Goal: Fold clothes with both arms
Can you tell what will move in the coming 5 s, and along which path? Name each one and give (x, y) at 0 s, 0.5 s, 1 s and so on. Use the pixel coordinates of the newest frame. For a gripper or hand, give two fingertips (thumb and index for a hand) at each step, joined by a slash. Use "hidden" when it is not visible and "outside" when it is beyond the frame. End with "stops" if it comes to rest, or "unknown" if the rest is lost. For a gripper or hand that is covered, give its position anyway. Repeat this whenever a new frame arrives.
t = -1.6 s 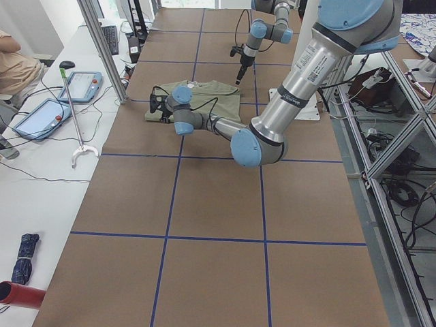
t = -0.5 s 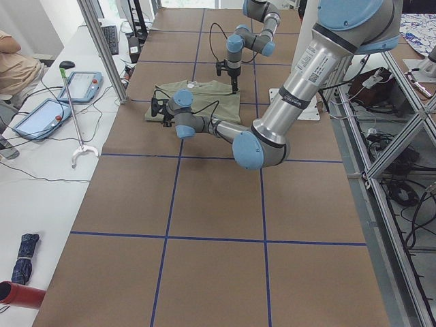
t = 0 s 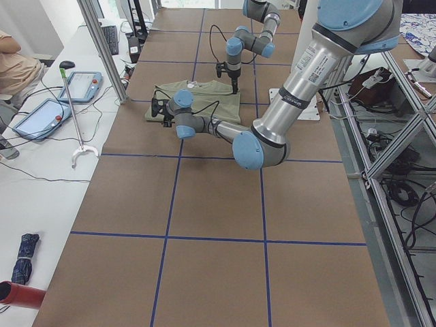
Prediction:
robot's right gripper: (236, 94)/(235, 83) (237, 94)/(236, 84) (237, 95)/(236, 84) (236, 92)/(234, 81) (239, 77)/(237, 66) (238, 78)/(235, 68) (231, 86)/(229, 76) (229, 91)/(227, 82) (231, 92)/(229, 85) (232, 92)/(231, 87) (232, 89)/(232, 89)

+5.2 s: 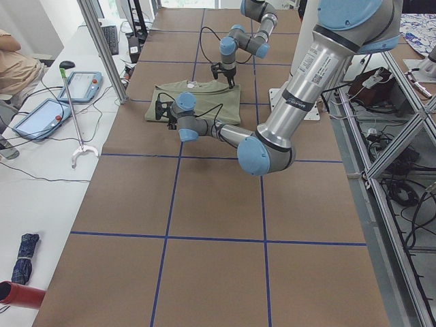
robot's right gripper: (232, 88)/(232, 88) (237, 84)/(237, 84) (236, 86)/(234, 79) (220, 81)/(217, 71) (200, 87)/(198, 76) (192, 88)/(191, 78) (182, 76)/(180, 66) (181, 73)/(180, 63) (200, 81)/(204, 73) (221, 86)/(227, 79) (231, 89)/(239, 83)

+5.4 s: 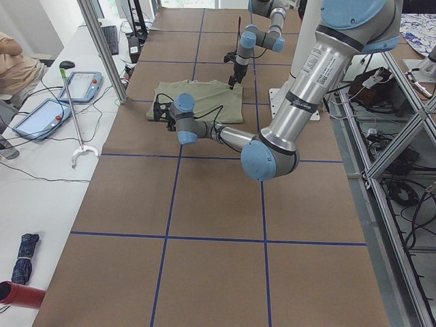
robot's left gripper: (168, 127)/(168, 117) (168, 127)/(168, 116) (168, 126)/(168, 115) (168, 124)/(168, 114) (168, 123)/(168, 112) (172, 122)/(172, 111) (197, 116)/(193, 104) (230, 116)/(225, 105) (240, 121)/(235, 111) (243, 122)/(239, 114) (243, 121)/(240, 116)

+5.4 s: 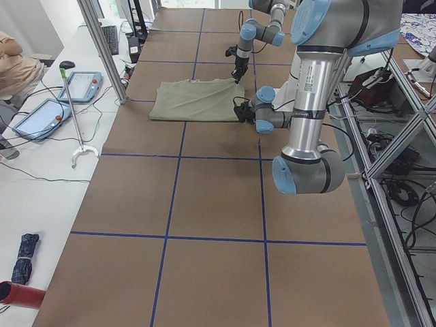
olive green shirt: (200, 101) (204, 100) (208, 100) (212, 99) (205, 101) (201, 102) stops
robot's left gripper: (243, 119)/(242, 118) (245, 110)/(245, 110) (254, 88)/(254, 88) (246, 82)/(246, 81) (220, 89)/(219, 89) (198, 98)/(198, 98) (183, 108)/(183, 107) (166, 126)/(164, 117) (162, 127)/(161, 118) (158, 147)/(162, 137) (147, 182)/(154, 171)
robot's right gripper: (237, 84)/(238, 83) (238, 83)/(239, 82) (244, 73)/(244, 73) (233, 64)/(234, 64) (213, 68)/(214, 68) (199, 77)/(199, 77) (192, 84)/(193, 83) (175, 76)/(181, 73) (171, 62)/(178, 58) (177, 38)/(181, 33) (190, 13)/(191, 8)

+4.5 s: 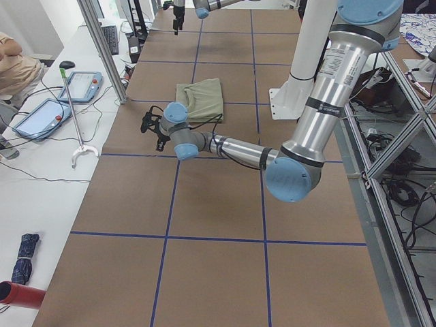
human hand on the left: outside outside outside outside (7, 56)/(13, 61) (15, 58)/(20, 63) (28, 62)/(33, 66) (41, 66)/(44, 69) (44, 66)/(47, 69) stops
robot's left gripper: (158, 149)/(161, 139) (146, 185)/(153, 173) (141, 198)/(149, 185) (155, 196)/(162, 178) (163, 198)/(172, 176) (167, 202)/(175, 180) (180, 221)/(185, 197) (183, 229)/(187, 205) (182, 229)/(187, 205) (181, 225)/(186, 201) (181, 229)/(186, 205)
robot's right gripper: (178, 35)/(182, 31) (191, 12)/(192, 7) (198, 6)/(199, 1) (201, 6)/(202, 0) (201, 6)/(202, 0) (203, 9)/(204, 4) (206, 12)/(206, 7) (207, 13)/(207, 8) stops

